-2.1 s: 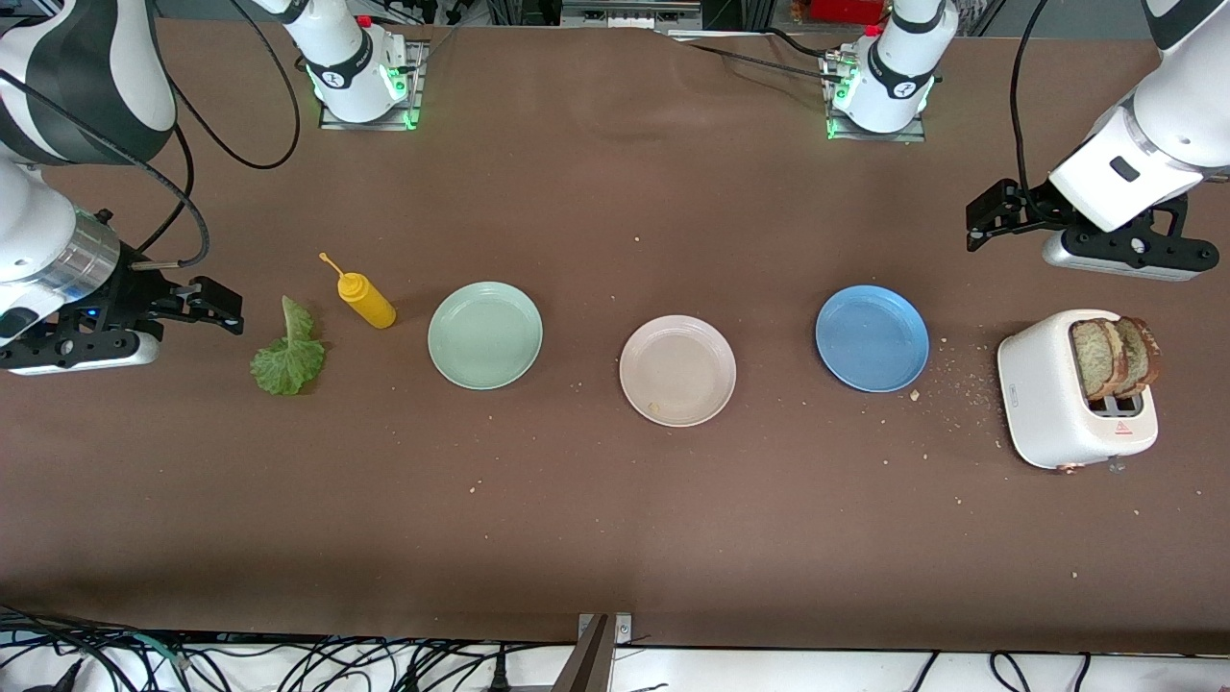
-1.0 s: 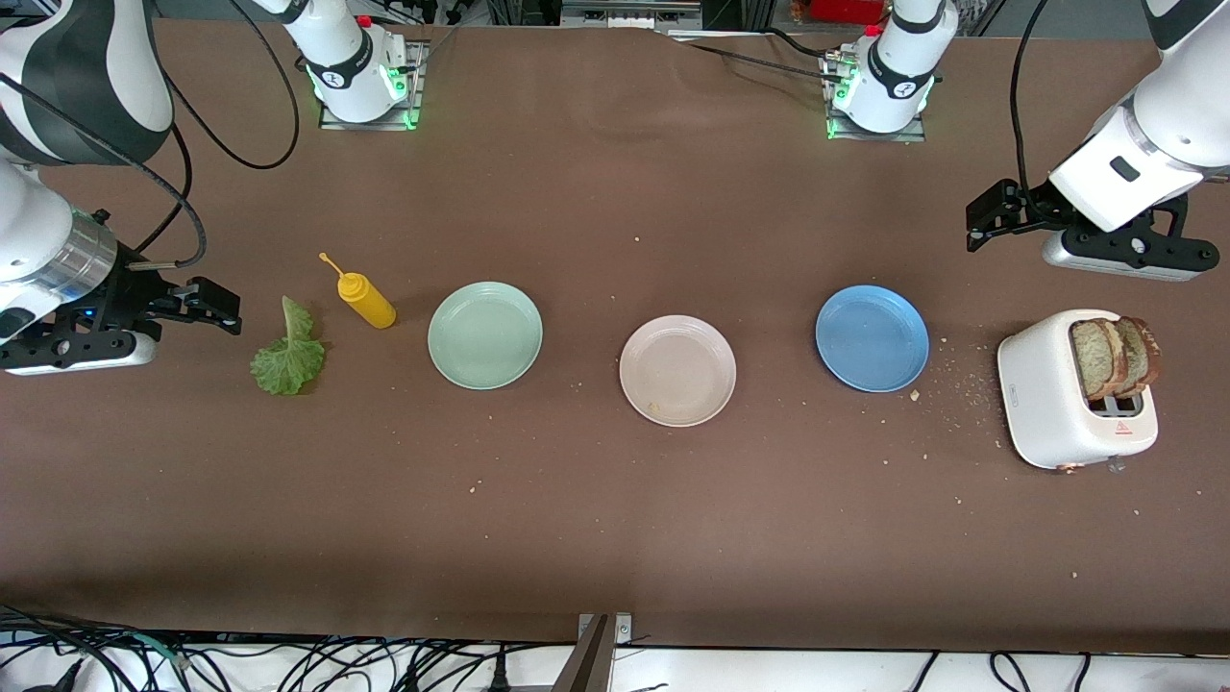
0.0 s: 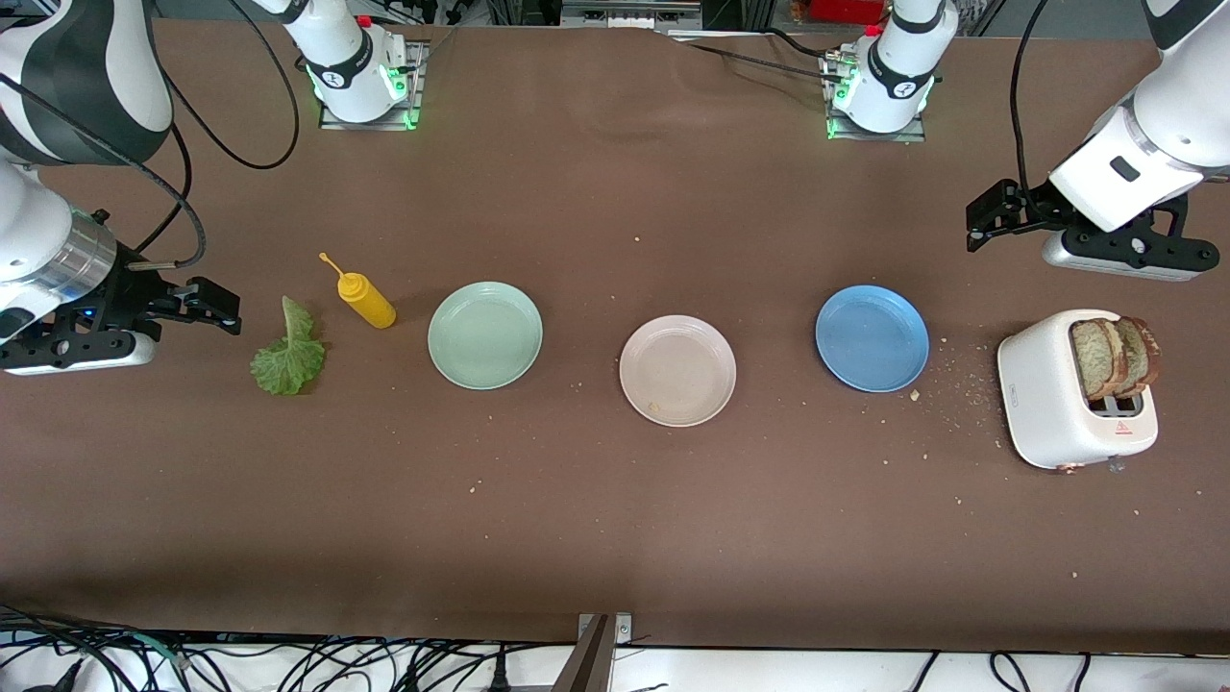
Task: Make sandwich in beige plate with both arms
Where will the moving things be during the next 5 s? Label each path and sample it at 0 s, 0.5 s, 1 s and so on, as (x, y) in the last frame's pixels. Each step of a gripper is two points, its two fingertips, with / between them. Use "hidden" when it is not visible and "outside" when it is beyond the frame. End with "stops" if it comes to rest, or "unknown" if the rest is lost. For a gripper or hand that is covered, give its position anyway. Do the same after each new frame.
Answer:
robot's left gripper: (972, 244)/(1050, 255) (972, 244)/(1050, 255) (972, 244)/(1050, 255) (972, 244)/(1050, 255) (972, 244)/(1050, 255) (972, 244)/(1050, 255) (972, 244)/(1050, 255) (972, 248)/(1050, 259) (1006, 288)/(1078, 290) (1101, 338)/(1172, 336) (1077, 364)/(1141, 362)

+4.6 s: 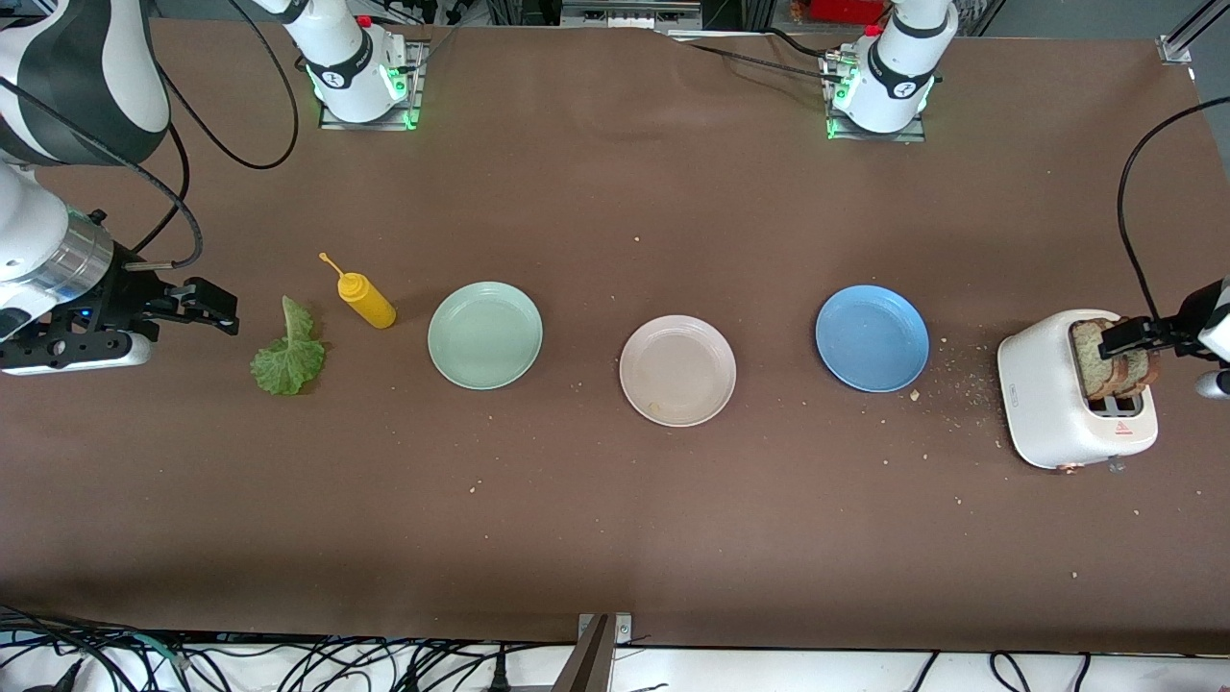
bread slice: (1090, 359) (1090, 359) (1091, 360) (1093, 361) (1094, 361) (1108, 357) (1084, 344) (979, 332) (818, 329) (724, 340) (682, 360)
robot's left gripper: (1104, 351)/(1174, 348) (1070, 368)/(1132, 366) (1077, 358)/(1112, 357) (1098, 352)/(1104, 352) (1099, 352)/(1104, 352) (1117, 341)/(1123, 341) (1136, 314)/(1142, 314) (994, 318)/(999, 319) (817, 311)/(821, 312) (744, 343)/(745, 344) (701, 355)/(702, 357)

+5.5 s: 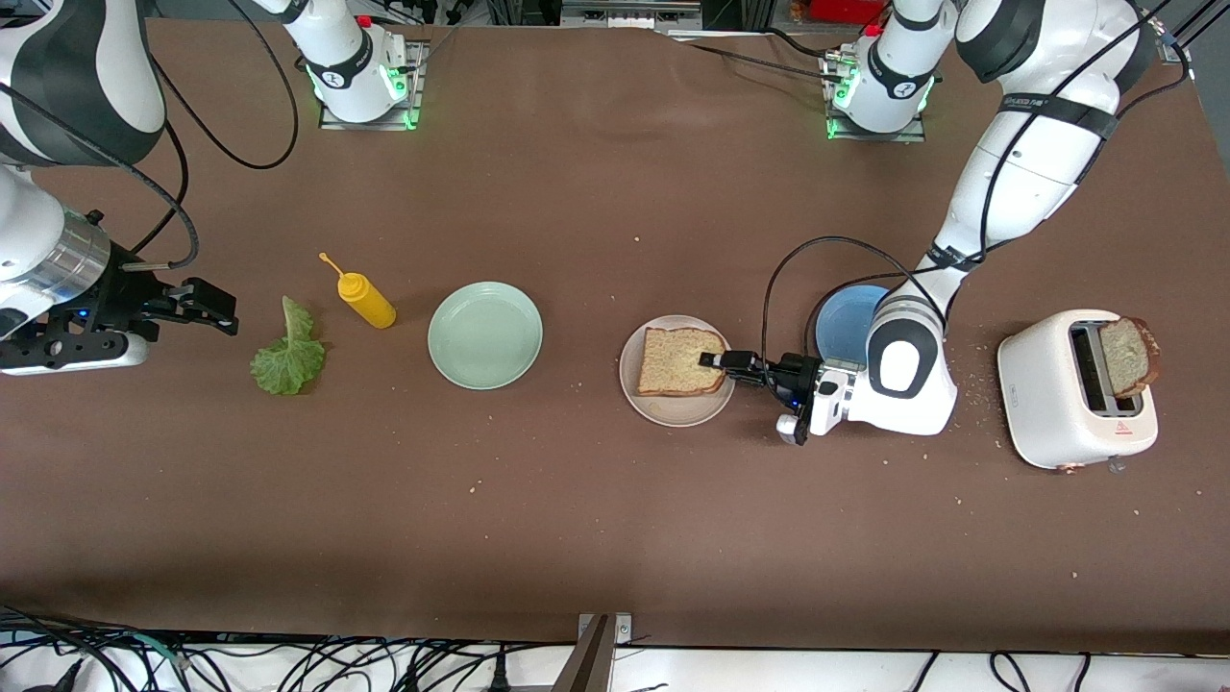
robot's left gripper: (700, 358)/(702, 361) (701, 361)/(711, 371) (728, 356)/(754, 377) (751, 351)/(790, 376) (831, 328)/(885, 360) (962, 283)/(1039, 309) (1006, 269)/(1086, 288) (1028, 268)/(1106, 278) (1034, 262)/(1112, 274) stops
robot's right gripper: (160, 335)/(232, 329) (160, 335)/(232, 329) (160, 335)/(232, 329) (160, 335)/(232, 328) (159, 346)/(226, 324) (181, 356)/(222, 308) (237, 350)/(251, 296) (279, 340)/(279, 287) (315, 338)/(310, 287) (343, 337)/(336, 287) (361, 327)/(351, 278)

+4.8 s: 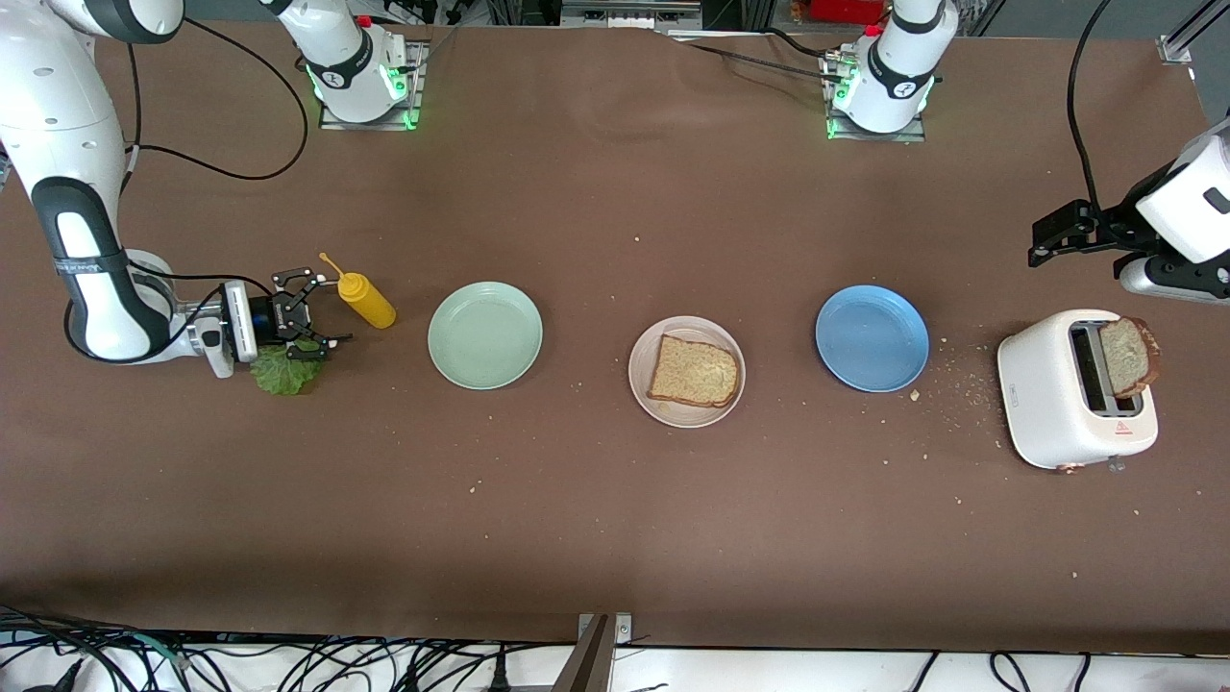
yellow mustard bottle: (365, 298) (366, 299) (372, 306) (399, 341) (442, 368) (513, 380) (572, 388) (587, 377) (595, 368) stops
robot's right gripper: (353, 331)/(344, 282) (372, 323)/(361, 275) (388, 318)/(384, 295) (405, 350)/(404, 342) (442, 379)/(441, 374) (498, 394)/(499, 389) (538, 394)/(539, 390) (568, 383)/(569, 379) (581, 372)/(581, 368) stops

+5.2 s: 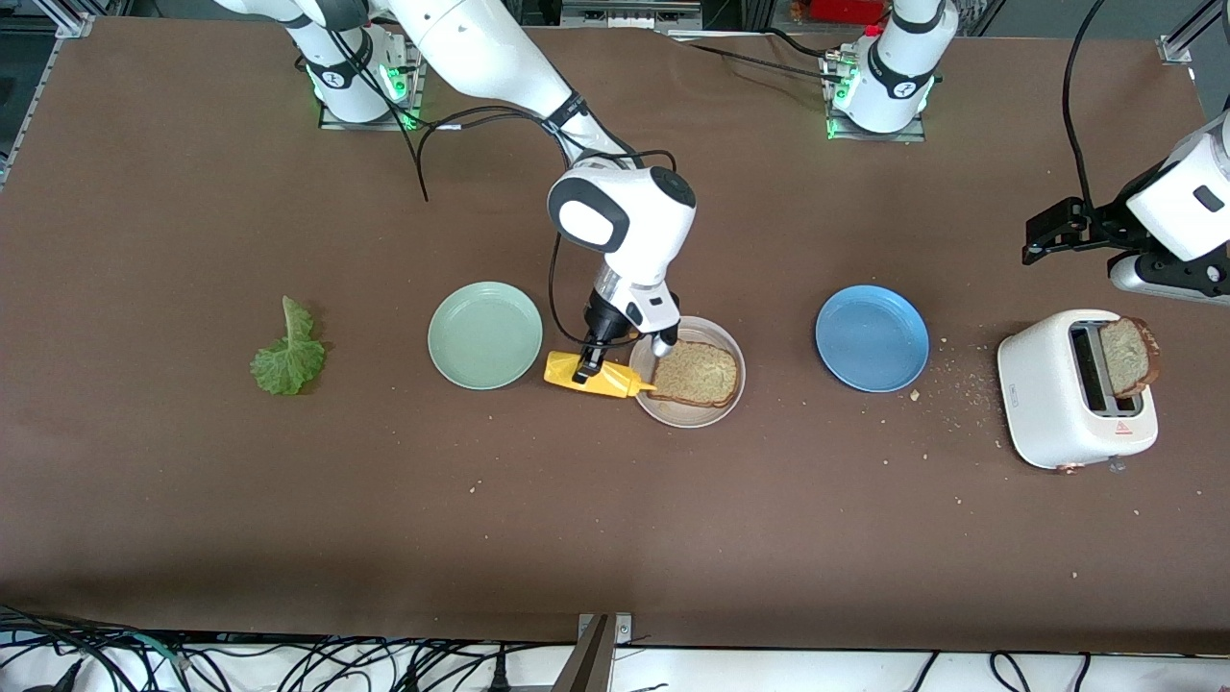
yellow mustard bottle: (594, 375) (541, 386) (465, 387) (379, 372) (335, 346) (344, 314) (353, 308) (371, 313) stops
robot's right gripper: (578, 379)/(579, 376) (527, 386)/(529, 382) (431, 385)/(434, 380) (342, 365)/(344, 360) (339, 342)/(340, 337) (356, 312)/(355, 308) (368, 310)/(367, 306) (386, 316)/(385, 312) (387, 326)/(383, 304) (373, 336)/(367, 300) (321, 348)/(313, 307)

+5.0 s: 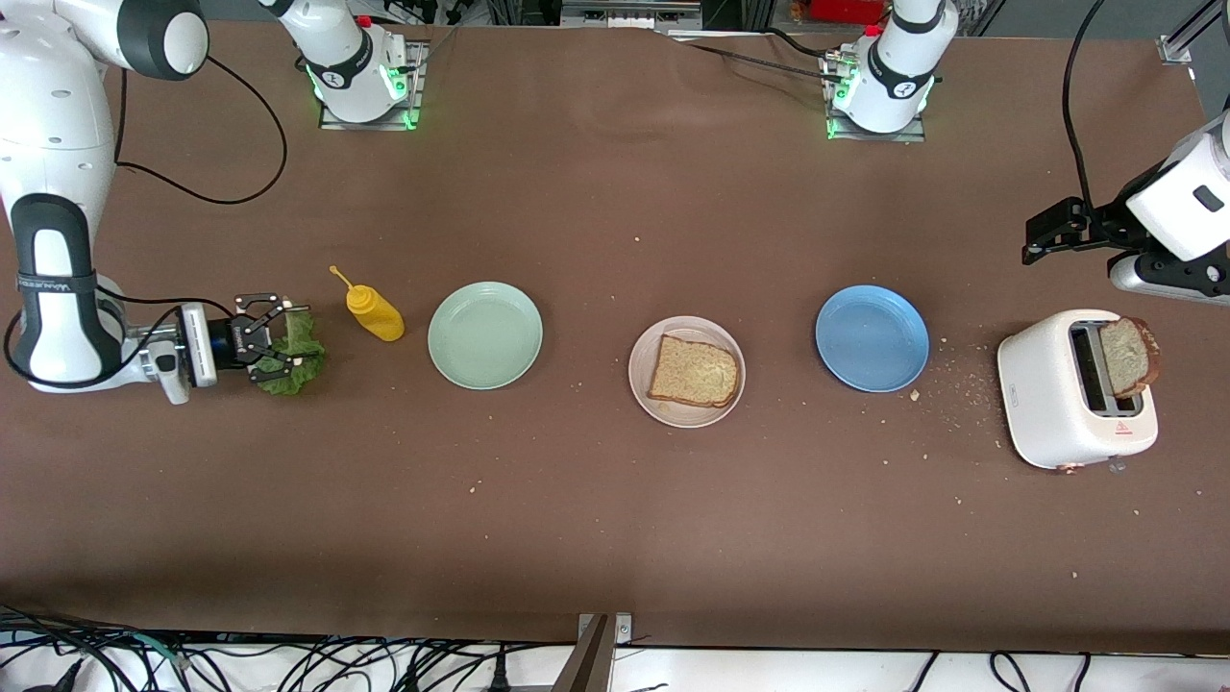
green lettuce leaf: (288, 354) (288, 354) (288, 354) (288, 354) (288, 354) (288, 354) (288, 354) (285, 366) (277, 386) (337, 398) (417, 396)
robot's left gripper: (1027, 256)/(1105, 269) (1028, 256)/(1107, 269) (1034, 257)/(1113, 268) (1043, 258)/(1122, 268) (1052, 252)/(1132, 262) (1086, 245)/(1168, 251) (1103, 246)/(1184, 250) (1096, 247)/(1177, 252) (1082, 247)/(1164, 253) (1069, 246)/(1150, 254) (1071, 246)/(1152, 254)
robot's right gripper: (320, 349)/(312, 307) (241, 374)/(236, 323) (108, 340)/(136, 285) (102, 338)/(163, 304) (193, 362)/(247, 341) (253, 356)/(301, 337) (271, 351)/(315, 334) (288, 350)/(302, 345) (278, 370)/(282, 368) (294, 389)/(298, 386) (483, 361)/(486, 358)

